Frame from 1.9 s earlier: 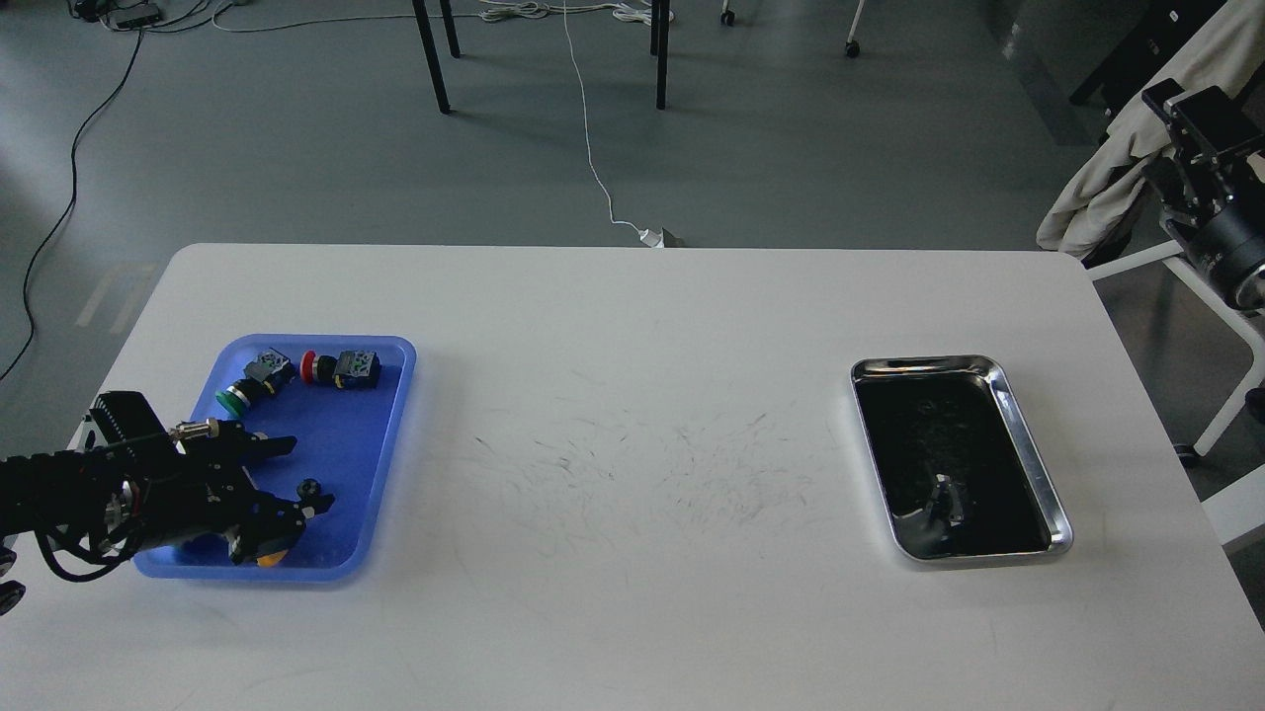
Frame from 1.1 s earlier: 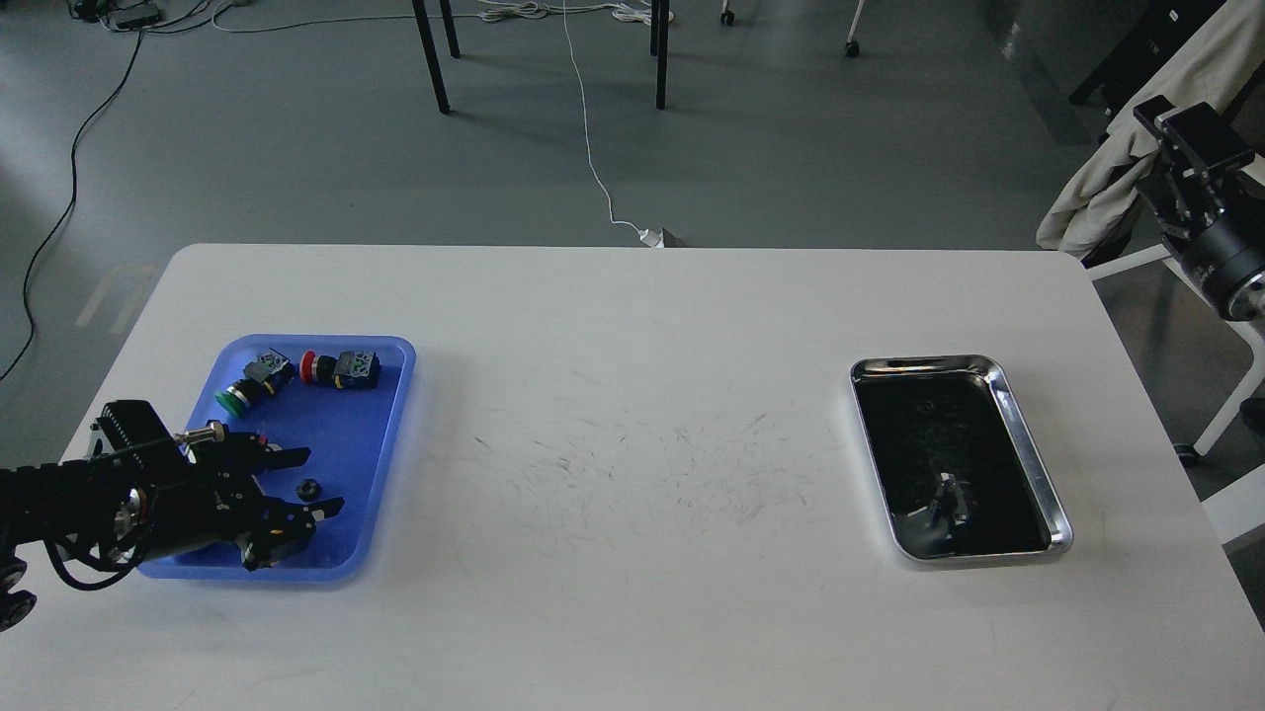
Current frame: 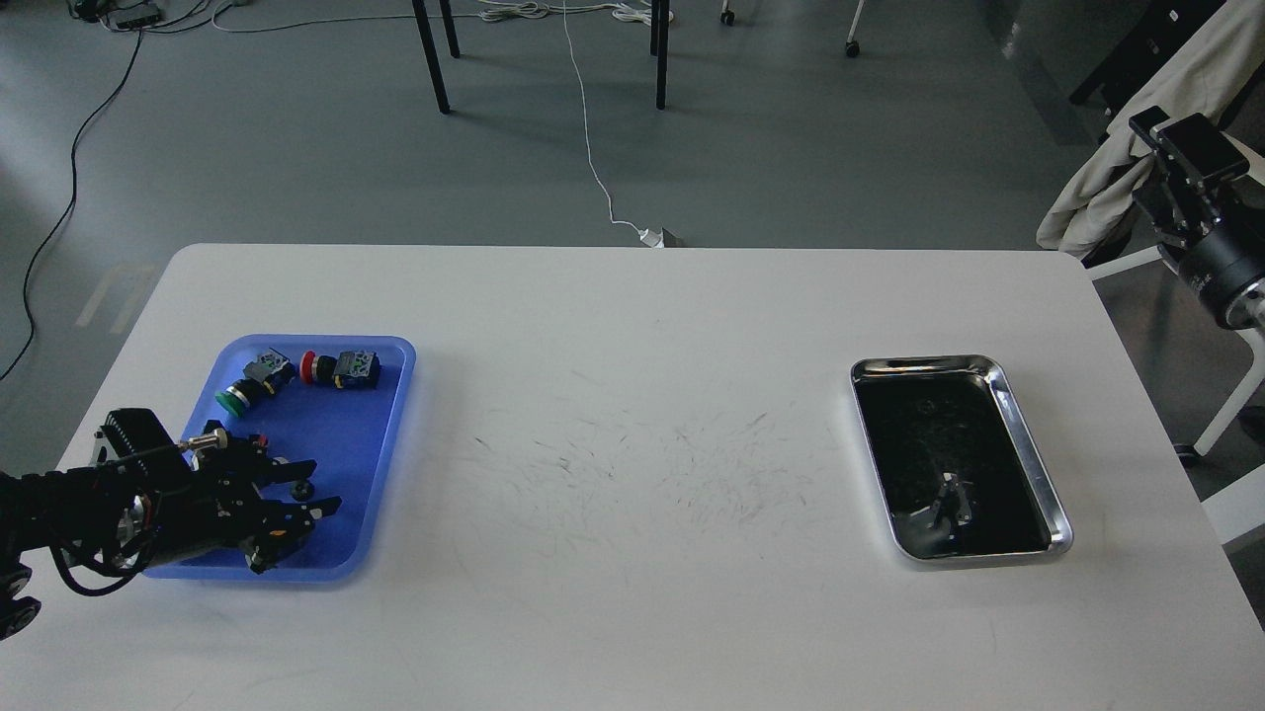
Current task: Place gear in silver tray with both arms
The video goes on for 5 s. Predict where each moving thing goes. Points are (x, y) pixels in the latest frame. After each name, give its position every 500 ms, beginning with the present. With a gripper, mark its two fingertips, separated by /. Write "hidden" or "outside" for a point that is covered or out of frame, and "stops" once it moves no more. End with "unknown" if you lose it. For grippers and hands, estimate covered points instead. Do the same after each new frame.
small black gear: (304, 490) (304, 491) (303, 491) (304, 492) (311, 489) (320, 464) (383, 357) (582, 410) (736, 462) (773, 496) (750, 492)
robot's left gripper: (337, 505)/(313, 474) (335, 496)/(309, 464) (313, 502)/(289, 474) (313, 502)/(297, 484) (315, 495)/(305, 483) (316, 480)/(308, 470) (390, 357)/(382, 346) (610, 390)/(604, 377) (745, 461)/(739, 447) (783, 506)/(776, 493) (754, 492)/(745, 478)
robot's right gripper: (1139, 114)/(1140, 182) (1138, 120)/(1139, 188) (1138, 121)/(1139, 189) (1134, 126)/(1135, 193) (1130, 129)/(1132, 196) (1113, 138)/(1115, 203) (1098, 138)/(1101, 202) (1105, 133)/(1106, 199) (1112, 131)/(1113, 197) stops

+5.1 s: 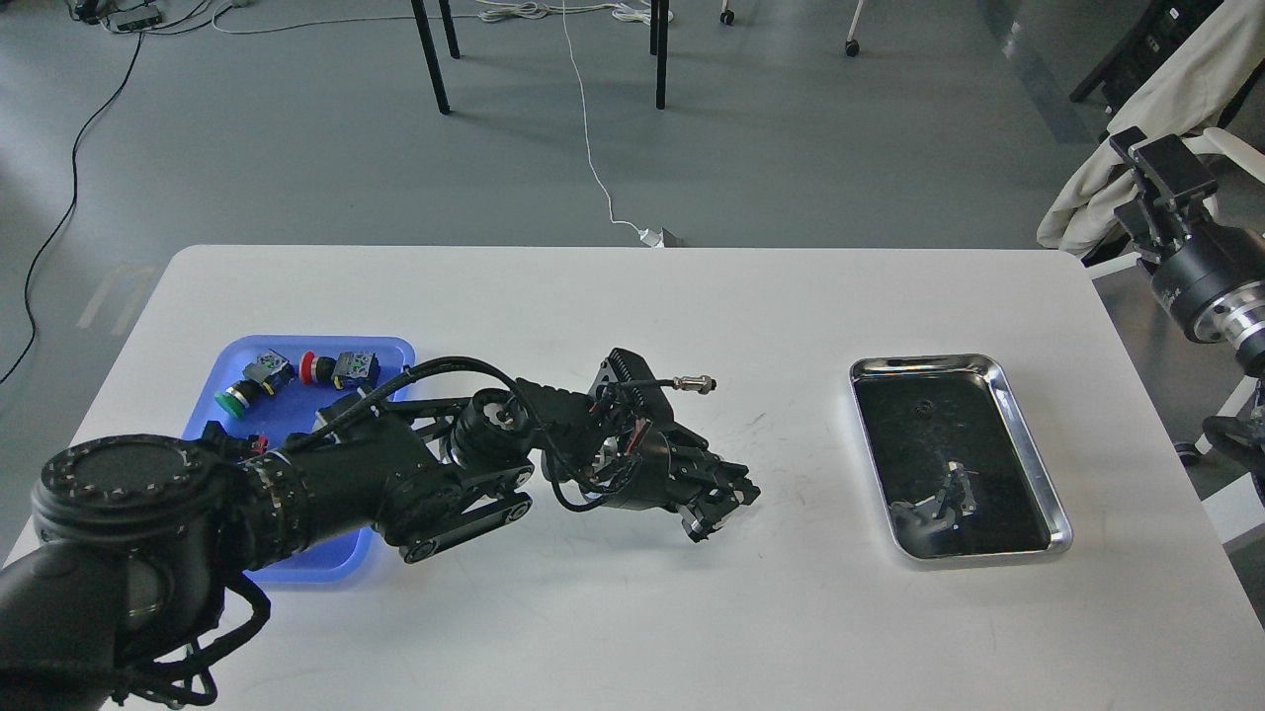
robot's left gripper: (754, 495)/(744, 478) (761, 501)/(745, 476) (801, 393)/(758, 360) (566, 123)/(521, 149) (321, 46)/(312, 115) (224, 102)/(236, 178) (173, 97)/(192, 177) (145, 97)/(168, 177) (119, 107)/(144, 189) (109, 113)/(135, 194) (110, 118)/(135, 198)
robot's right gripper: (1120, 133)/(1121, 199) (1120, 139)/(1122, 204) (1113, 146)/(1115, 211) (1072, 163)/(1084, 222) (981, 205)/(1017, 236) (904, 309)/(956, 287) (789, 400)/(821, 339) (763, 472)/(776, 404) (740, 525)/(744, 455) (743, 517)/(749, 457) (752, 497)/(757, 459)

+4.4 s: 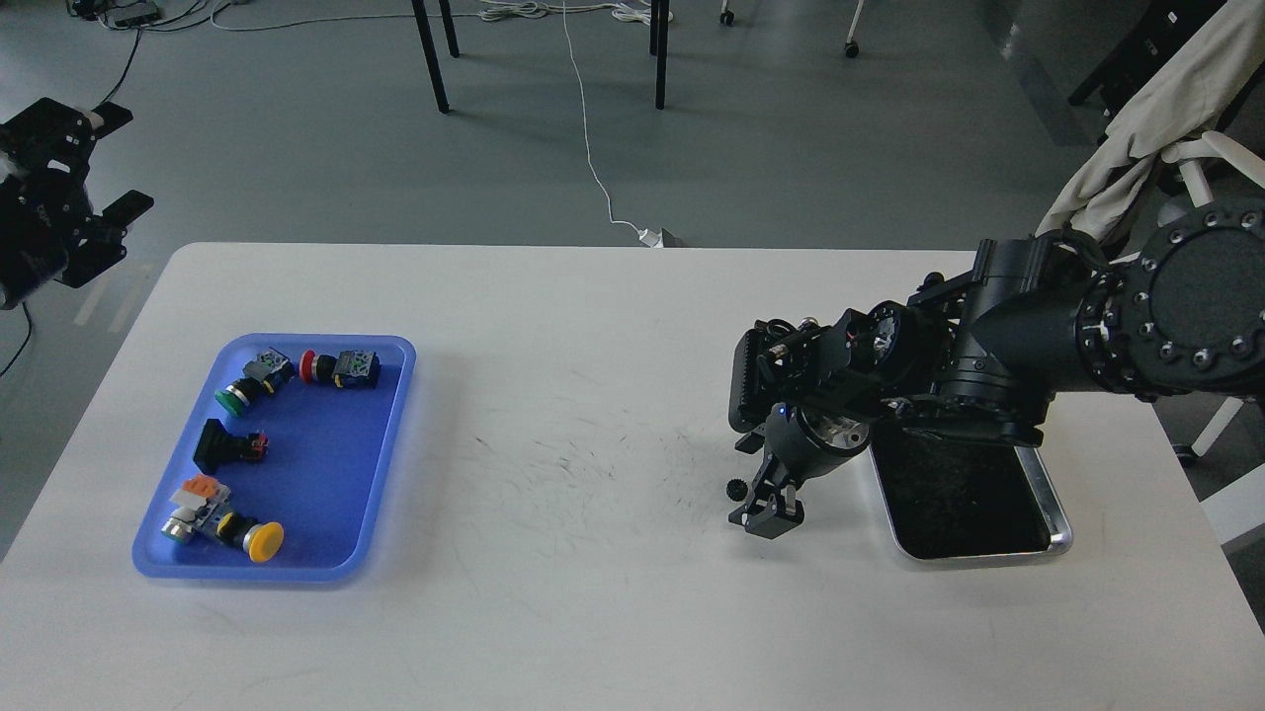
small black gear: (735, 490) (732, 487) (729, 485) (727, 484) (727, 484) (727, 484) (730, 479) (740, 450) (792, 425) (919, 420) (960, 478)
robot's left gripper: (109, 113)/(135, 194) (110, 117)/(135, 197) (107, 120)/(132, 201) (102, 119)/(128, 200) (104, 123)/(129, 203) (88, 125)/(113, 206) (86, 133)/(110, 213) (85, 135)/(110, 216) (89, 141)/(113, 220) (100, 145)/(123, 224) (107, 152)/(129, 231)
robot's right gripper: (742, 519)/(748, 458) (747, 502)/(752, 460) (750, 498)/(757, 460) (752, 488)/(765, 441) (726, 491)/(741, 444) (730, 507)/(743, 469) (736, 489)/(741, 473) (743, 470)/(744, 469) (760, 433)/(761, 432) (928, 421)/(929, 419) (963, 479)/(964, 476)

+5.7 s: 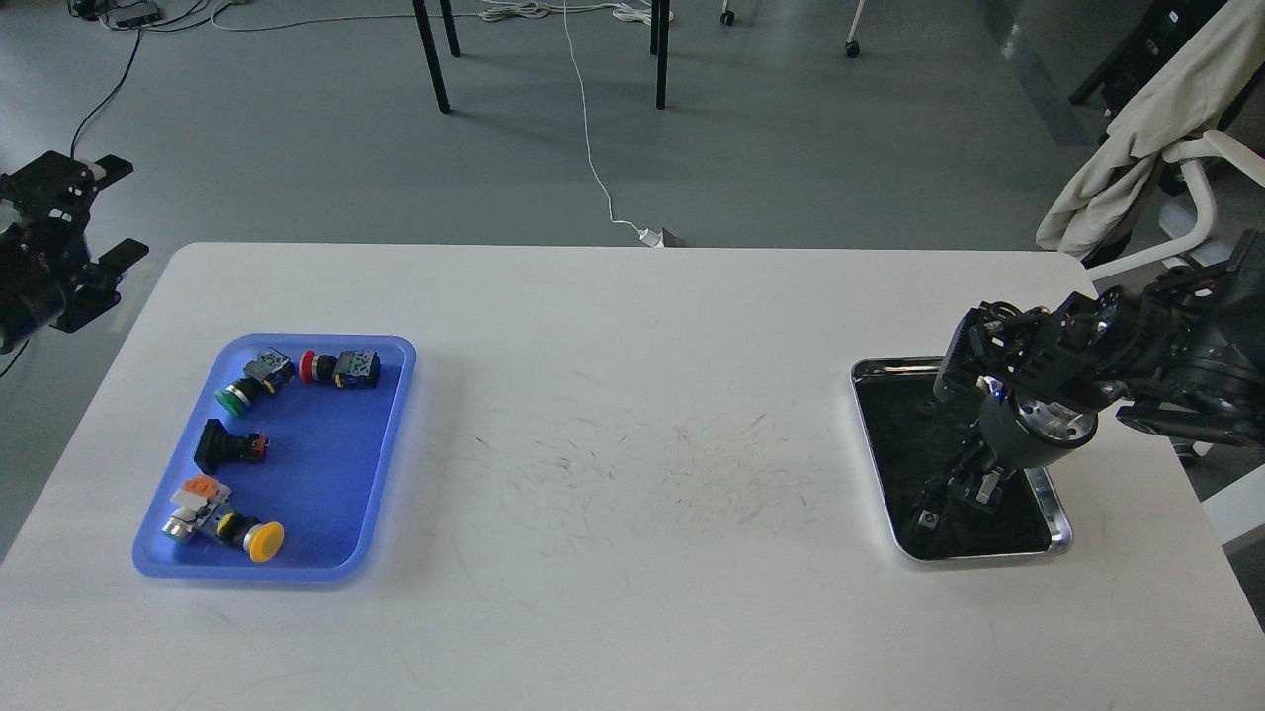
robot's left gripper: (112, 165)/(132, 243) (123, 168)/(143, 244) (135, 175)/(153, 251) (144, 191)/(167, 268) (93, 154)/(142, 236) (7, 45)/(93, 135) (63, 95)/(133, 181) (103, 113)/(163, 201) (137, 112)/(205, 196) (135, 96)/(205, 182) (126, 99)/(200, 182)
robot's right gripper: (952, 493)/(964, 462) (916, 436)/(952, 388) (936, 266)/(995, 250) (1114, 118)/(1150, 164) (1169, 138)/(1163, 216) (1071, 177)/(1068, 252) (1018, 109)/(994, 196) (1039, 45)/(991, 136) (1017, 81)/(948, 156) (975, 112)/(904, 179) (980, 109)/(916, 179)

